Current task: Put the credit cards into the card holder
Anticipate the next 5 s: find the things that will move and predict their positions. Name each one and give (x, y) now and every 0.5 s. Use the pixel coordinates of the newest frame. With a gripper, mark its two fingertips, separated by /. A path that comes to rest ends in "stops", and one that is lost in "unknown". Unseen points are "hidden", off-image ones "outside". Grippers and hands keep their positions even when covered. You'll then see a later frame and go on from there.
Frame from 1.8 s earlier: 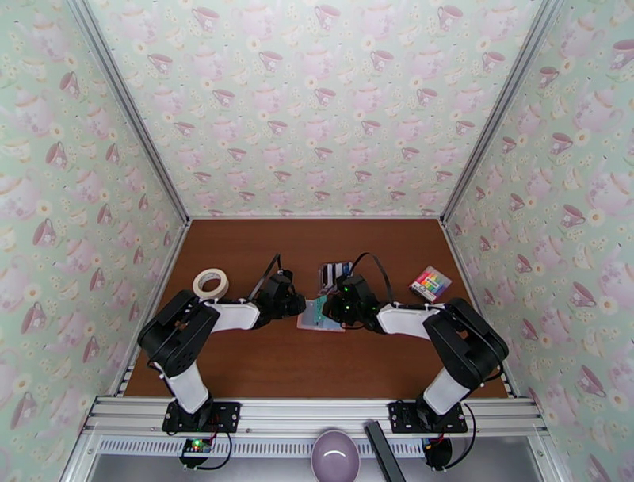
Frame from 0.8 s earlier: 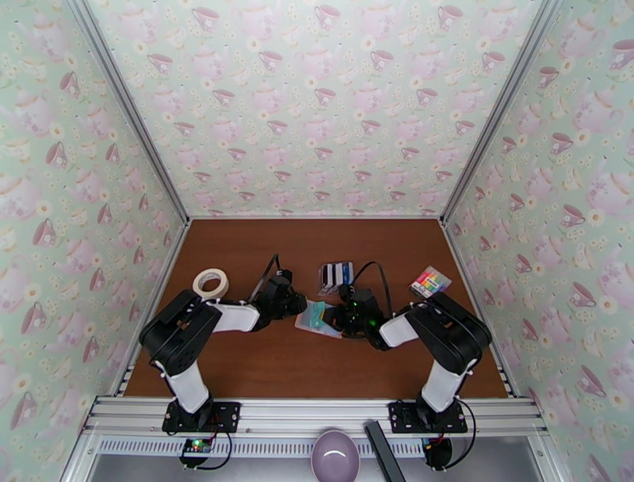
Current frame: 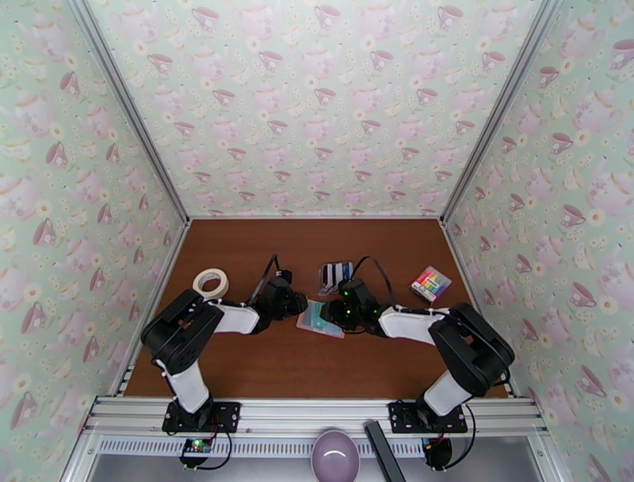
teal credit card: (317, 315) (318, 316) (317, 316) (315, 321) (313, 322) (308, 321) (304, 320) stops
left gripper: (304, 310)/(305, 304) (304, 311)/(305, 305) (305, 317)/(306, 311) (304, 323)/(304, 317) (303, 324)/(303, 318) (298, 322)/(298, 316) (289, 321)/(288, 314) (293, 326)/(293, 319) (304, 330)/(304, 322) (305, 328)/(305, 320) (310, 327)/(310, 317)
right gripper: (320, 316)/(323, 310) (319, 316)/(321, 310) (316, 318)/(318, 311) (311, 321)/(312, 314) (309, 322)/(310, 315) (304, 319)/(305, 313) (305, 311)/(306, 304) (309, 306)/(310, 300) stops

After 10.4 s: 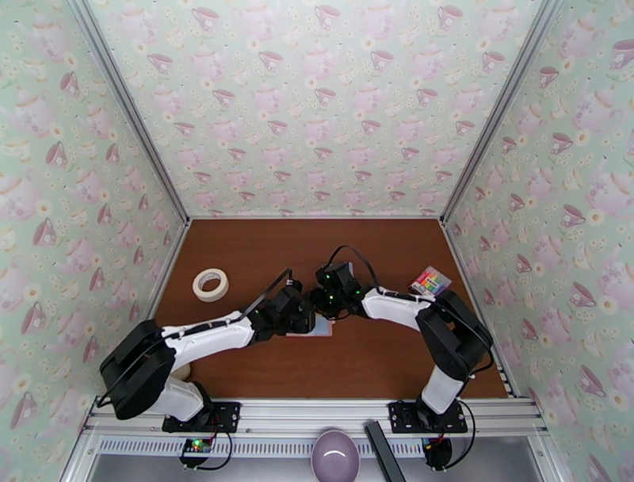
left gripper: (312, 328)/(311, 313) (307, 330)/(307, 315) (302, 331)/(302, 316) (300, 331)/(300, 319) (298, 331)/(298, 321) stops
right gripper: (302, 304)/(304, 299) (299, 305)/(301, 299) (297, 306)/(299, 299) (296, 307)/(298, 300) (296, 308)/(297, 299) (321, 287)/(321, 277) (339, 277)/(339, 267) (344, 277)/(344, 267) stops

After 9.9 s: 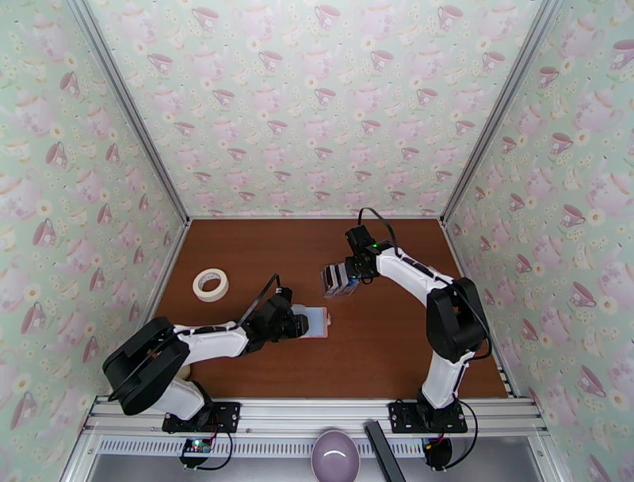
blue credit card: (352, 275) (352, 273) (348, 272) (332, 283) (312, 304) (307, 313) (307, 317) (306, 318) (303, 319) (302, 321) (298, 323)
left gripper: (306, 328)/(306, 322) (306, 328)/(306, 322) (303, 329)/(303, 323) (296, 328)/(296, 322) (291, 322)/(291, 316) stops
right gripper: (350, 274)/(348, 264) (349, 272)/(347, 263) (348, 273)/(347, 265) (336, 286)/(338, 279) (318, 308)/(319, 302) (313, 317)/(315, 312) (314, 321)/(316, 316) (312, 322)/(314, 317) (309, 323)/(311, 318) (308, 325)/(310, 320) (302, 327)/(304, 321)

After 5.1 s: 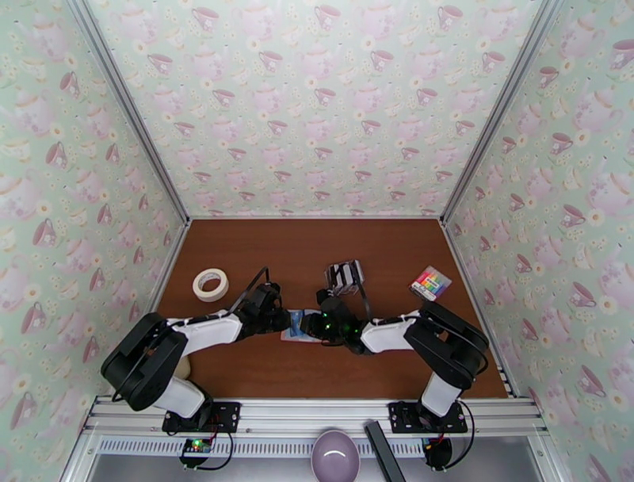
right gripper: (301, 327)/(303, 321) (300, 328)/(301, 321) (296, 329)/(297, 322) (295, 330)/(296, 321) (308, 326)/(308, 316) (330, 326)/(331, 316) (324, 326)/(326, 317) (322, 327)/(323, 319) (320, 328)/(322, 320) (318, 329)/(319, 320) (314, 327)/(315, 318)

